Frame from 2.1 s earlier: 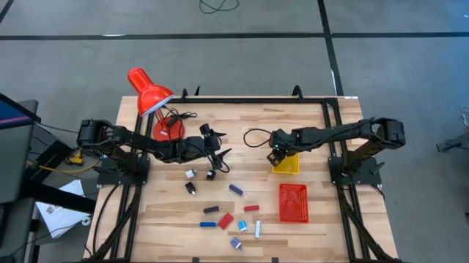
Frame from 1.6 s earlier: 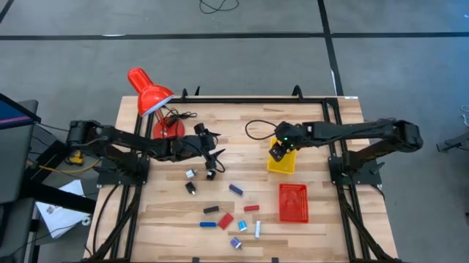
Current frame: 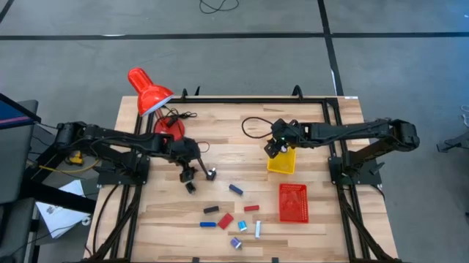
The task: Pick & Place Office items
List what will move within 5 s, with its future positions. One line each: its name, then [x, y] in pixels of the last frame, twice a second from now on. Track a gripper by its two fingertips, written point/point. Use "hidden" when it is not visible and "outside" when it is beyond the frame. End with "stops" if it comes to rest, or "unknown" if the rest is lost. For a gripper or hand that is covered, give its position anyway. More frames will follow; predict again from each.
small ink bottle with white label: hidden hidden hidden hidden hidden hidden hidden hidden [220, 163] [235, 148] [235, 146]
robot's left gripper: [195, 159]/[197, 171] [194, 163]/[197, 175] [191, 165]/[194, 175] [191, 167]/[193, 176] [193, 167]/[195, 172] [194, 167]/[195, 172] [194, 167]/[195, 175] [198, 167]/[198, 172] [228, 164]/[226, 170] [237, 144]/[238, 150] [236, 141]/[238, 148]
robot's right gripper: [268, 141]/[275, 135] [268, 141]/[274, 134] [268, 141]/[274, 134] [268, 141]/[274, 134] [268, 141]/[274, 134] [268, 141]/[274, 134] [268, 141]/[274, 134] [268, 141]/[274, 134] [254, 146]/[258, 136] [248, 142]/[253, 137] [245, 144]/[252, 137]

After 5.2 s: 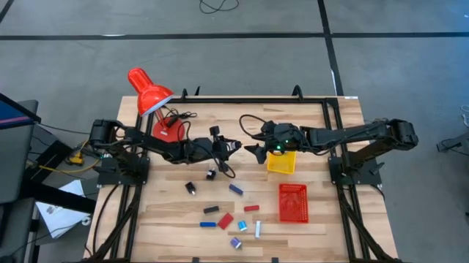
robot's left gripper: [236, 141]/[238, 148] [237, 141]/[238, 147] [235, 142]/[237, 149] [235, 142]/[236, 148] [235, 141]/[237, 147] [235, 140]/[237, 147] [229, 139]/[232, 152] [216, 141]/[219, 155] [213, 141]/[215, 156] stops
robot's right gripper: [245, 147]/[252, 137] [245, 142]/[254, 135] [236, 146]/[244, 140] [231, 147]/[239, 141] [232, 144]/[237, 141] [234, 142]/[237, 140] [245, 142]/[248, 139] [274, 155]/[278, 152] [274, 160]/[278, 158] [273, 156]/[279, 153] [273, 155]/[279, 153]

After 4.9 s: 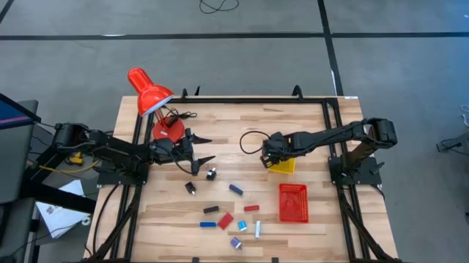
robot's right gripper: [273, 156]/[279, 153] [272, 157]/[278, 154] [273, 156]/[278, 154] [271, 160]/[280, 155] [269, 158]/[278, 151] [264, 180]/[268, 170] [260, 187]/[264, 175] [260, 186]/[264, 175] [260, 185]/[264, 174] [258, 186]/[262, 176] [259, 210]/[266, 203]

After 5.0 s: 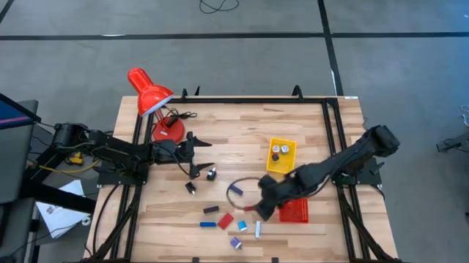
robot's right gripper: [259, 210]/[266, 203] [252, 230]/[262, 224] [253, 226]/[261, 223] [254, 229]/[261, 226] [252, 231]/[260, 226] [252, 231]/[263, 227] [251, 231]/[262, 227] [254, 230]/[258, 229] [279, 205]/[281, 204] [291, 196]/[292, 194] [292, 196]/[292, 194]

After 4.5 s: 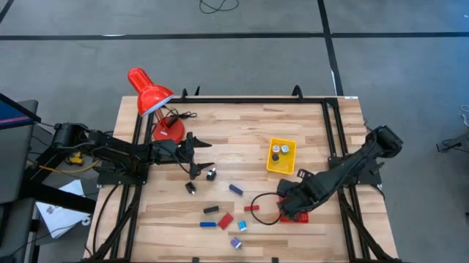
red eraser: [251, 208] [251, 208] [251, 208] [251, 208] [251, 208] [251, 208] [251, 208] hidden hidden hidden [228, 186]
robot's right gripper: [291, 196]/[292, 194] [292, 196]/[292, 194] [291, 198]/[291, 196] [292, 198]/[292, 196] [293, 200]/[293, 193] [279, 200]/[285, 191] [253, 206]/[255, 192] [251, 209]/[251, 195] [253, 211]/[252, 202] [252, 200]/[252, 198] [240, 183]/[241, 182]

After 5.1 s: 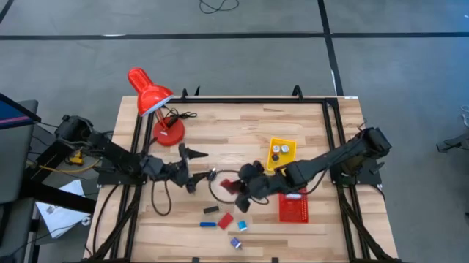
red eraser: [228, 186] [229, 183] [241, 174] [232, 176] [228, 177] [227, 174] [228, 176] stops
robot's left gripper: [209, 155]/[212, 172] [220, 164]/[221, 176] [223, 169]/[224, 181] [225, 161]/[227, 173] [227, 172]/[226, 175] [228, 179]/[227, 179] [228, 177]/[228, 178] [228, 178]/[228, 179] [227, 184]/[227, 185] [228, 175]/[228, 178] [226, 176]/[226, 179]
robot's right gripper: [232, 184]/[232, 183] [231, 182]/[232, 181] [244, 172]/[245, 171] [232, 177]/[233, 176] [230, 174]/[230, 174] [230, 174]/[230, 173] [230, 175]/[230, 175] [230, 177]/[230, 175] [238, 184]/[234, 169] [236, 188]/[234, 169] [230, 184]/[230, 167]

